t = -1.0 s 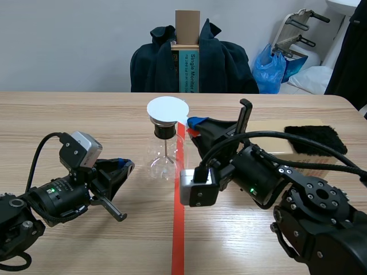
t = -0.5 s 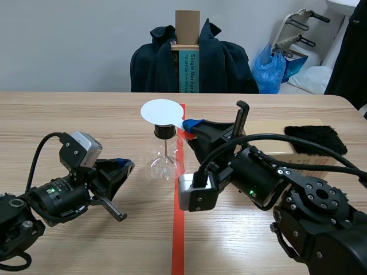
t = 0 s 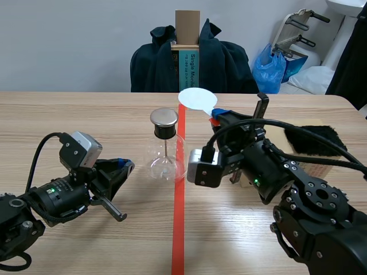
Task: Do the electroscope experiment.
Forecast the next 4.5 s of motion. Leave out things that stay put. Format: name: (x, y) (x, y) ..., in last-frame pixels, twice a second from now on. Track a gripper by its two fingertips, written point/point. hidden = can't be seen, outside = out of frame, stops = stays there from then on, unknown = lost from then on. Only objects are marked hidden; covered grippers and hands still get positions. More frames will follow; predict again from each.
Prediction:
white round paddle with red-taped handle: (200, 102) (225, 97) (274, 38) (271, 92) (269, 136) (268, 140) stops
robot's left gripper: (130, 164)/(130, 164) (130, 164)/(130, 164) (128, 172)/(128, 172) (98, 155)/(125, 200) (64, 153)/(99, 220) (65, 159)/(99, 224) (64, 158)/(100, 222) (64, 158)/(100, 222) (64, 157)/(100, 220) (63, 156)/(100, 215)
robot's right gripper: (214, 113)/(215, 112) (236, 107)/(236, 106) (289, 56)/(290, 55) (290, 134)/(290, 134) (278, 152)/(280, 148) (274, 169)/(298, 139) (311, 174)/outside (300, 100)/outside (279, 94)/(344, 58) (273, 97)/(340, 58)

